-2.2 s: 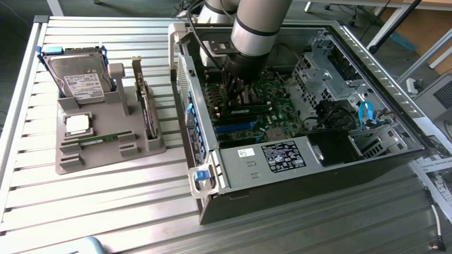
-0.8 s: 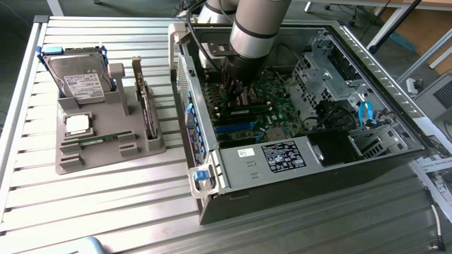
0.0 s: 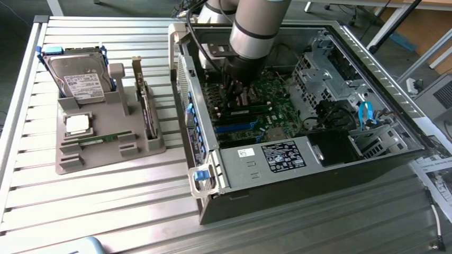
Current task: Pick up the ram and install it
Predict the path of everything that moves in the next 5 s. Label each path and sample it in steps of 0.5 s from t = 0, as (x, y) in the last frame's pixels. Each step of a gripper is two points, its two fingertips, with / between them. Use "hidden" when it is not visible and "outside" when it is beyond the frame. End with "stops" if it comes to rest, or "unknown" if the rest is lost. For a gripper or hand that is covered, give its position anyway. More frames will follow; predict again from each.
gripper: (219, 139)/(219, 139) (219, 139)/(219, 140) (219, 137)/(219, 137) (220, 134)/(220, 134) (220, 132)/(220, 132) (220, 129)/(220, 129) (220, 126)/(220, 126) (221, 123)/(221, 123) stops

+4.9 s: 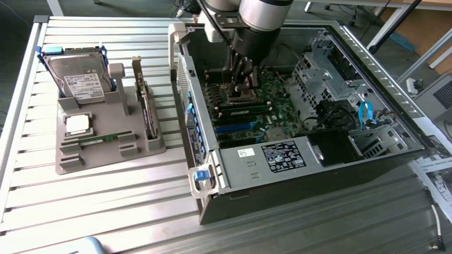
gripper: (223, 123)/(223, 123) (228, 123)/(228, 123) (233, 123)/(233, 123) (236, 123)/(236, 123) (238, 123)/(238, 124) (240, 123)/(240, 124) (242, 123)/(242, 124) (243, 123)/(243, 124) (245, 124)/(245, 124) (247, 124)/(247, 124) (250, 124)/(250, 124)

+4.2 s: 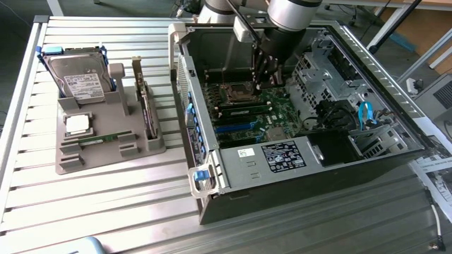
gripper: (246, 124)/(246, 124) (248, 124)/(248, 124) (251, 124)/(251, 124) (254, 124)/(254, 124) (257, 123)/(257, 124) stops

